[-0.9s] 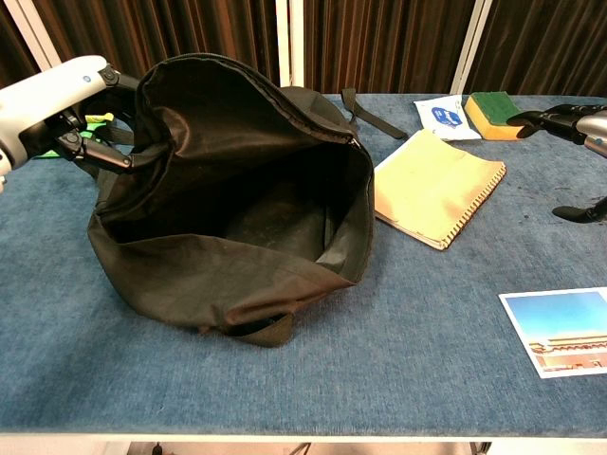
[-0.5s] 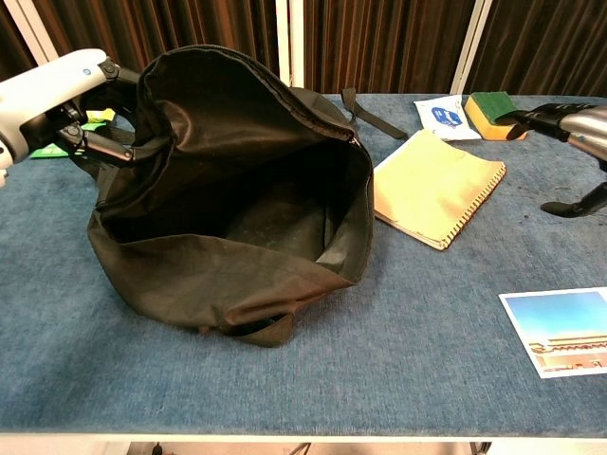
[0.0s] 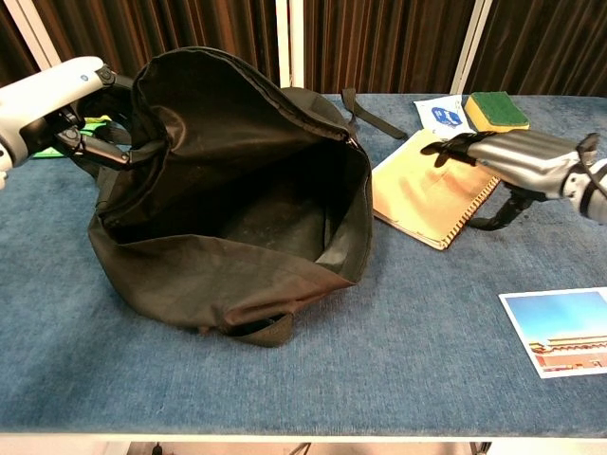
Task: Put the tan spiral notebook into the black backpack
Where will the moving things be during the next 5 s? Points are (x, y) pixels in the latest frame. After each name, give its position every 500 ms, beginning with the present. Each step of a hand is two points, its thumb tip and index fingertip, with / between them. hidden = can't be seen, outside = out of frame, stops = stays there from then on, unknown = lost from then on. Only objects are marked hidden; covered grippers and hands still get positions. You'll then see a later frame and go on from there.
tan spiral notebook: (432, 188) (398, 176) (375, 161) (363, 152) (383, 154) (420, 151) (405, 156) (297, 177) (228, 178) (196, 173) (193, 168)
black backpack: (231, 197) (224, 190) (215, 184) (207, 181) (207, 178) (208, 174) (209, 167) (207, 165) (204, 164) (199, 166) (197, 165)
left robot hand: (163, 146)/(155, 93) (161, 147)/(151, 94) (155, 140)/(145, 86) (151, 137)/(141, 84) (153, 132)/(142, 77) (159, 113)/(148, 60) (167, 72)/(156, 25) (165, 45)/(153, 1) (146, 39)/(135, 0) (135, 24)/(125, 0) (127, 10)/(117, 0)
right robot hand: (468, 222)/(421, 152) (430, 203)/(389, 156) (396, 182)/(356, 134) (375, 166)/(359, 145) (389, 167)/(387, 152) (440, 169)/(441, 149) (464, 176)/(453, 148) (360, 188)/(342, 163) (258, 182)/(247, 165) (238, 189)/(221, 167) (234, 181)/(222, 159)

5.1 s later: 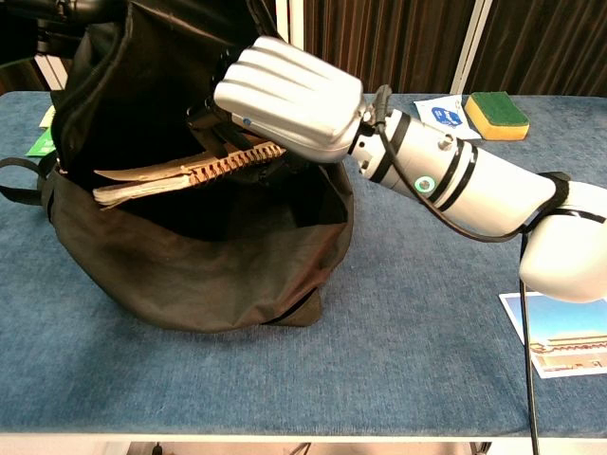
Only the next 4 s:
tan spiral notebook: (194, 167) (207, 182) (216, 197) (229, 192) (230, 193) (220, 197) (181, 206) (185, 209) hidden
black backpack: (196, 165) (200, 165) (200, 168) (205, 171) (208, 172) (209, 173) (202, 178) (209, 196) (212, 212)
left robot hand: (125, 8)/(116, 0) (128, 6)/(118, 0) (116, 3)/(109, 0) (116, 16)/(112, 0) (126, 26)/(118, 0) (134, 35)/(121, 0) (129, 57)/(119, 13) (103, 113)/(104, 58) (22, 116)/(57, 62)
right robot hand: (234, 178)/(223, 156) (245, 191)/(234, 173) (256, 223)/(217, 177) (309, 209)/(256, 110) (355, 162)/(314, 112) (315, 182)/(290, 130) (325, 185)/(284, 133) (509, 148)/(465, 57) outside

